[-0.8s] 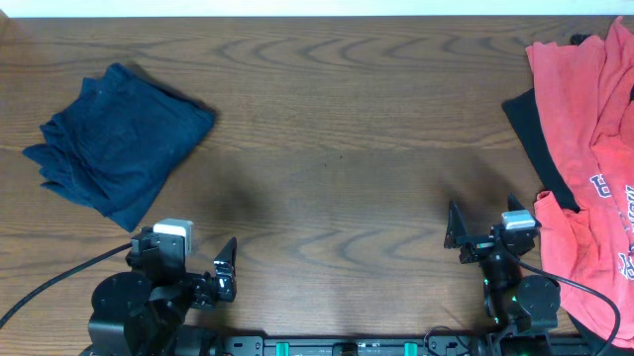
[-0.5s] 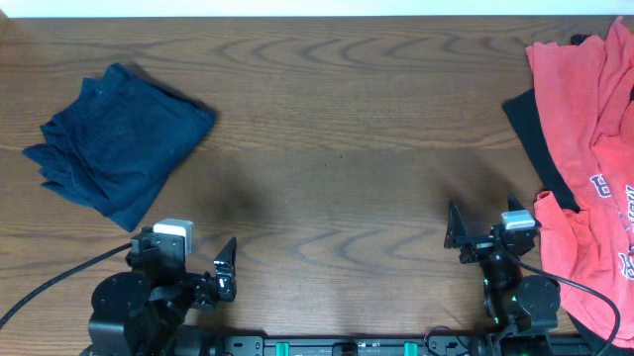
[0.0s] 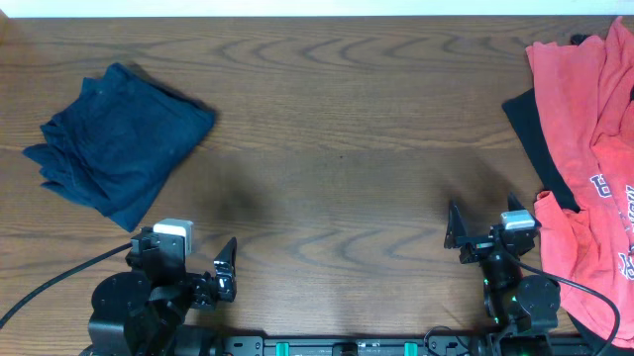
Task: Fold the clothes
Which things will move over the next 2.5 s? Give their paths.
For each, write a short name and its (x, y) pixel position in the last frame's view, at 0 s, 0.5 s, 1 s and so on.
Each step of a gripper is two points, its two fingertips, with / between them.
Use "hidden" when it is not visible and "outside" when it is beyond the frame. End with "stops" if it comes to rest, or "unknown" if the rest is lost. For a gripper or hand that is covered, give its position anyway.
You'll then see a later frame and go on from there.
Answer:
robot's left gripper: (178, 232)/(235, 241) (173, 239)/(229, 246) (170, 204)/(224, 203) stops

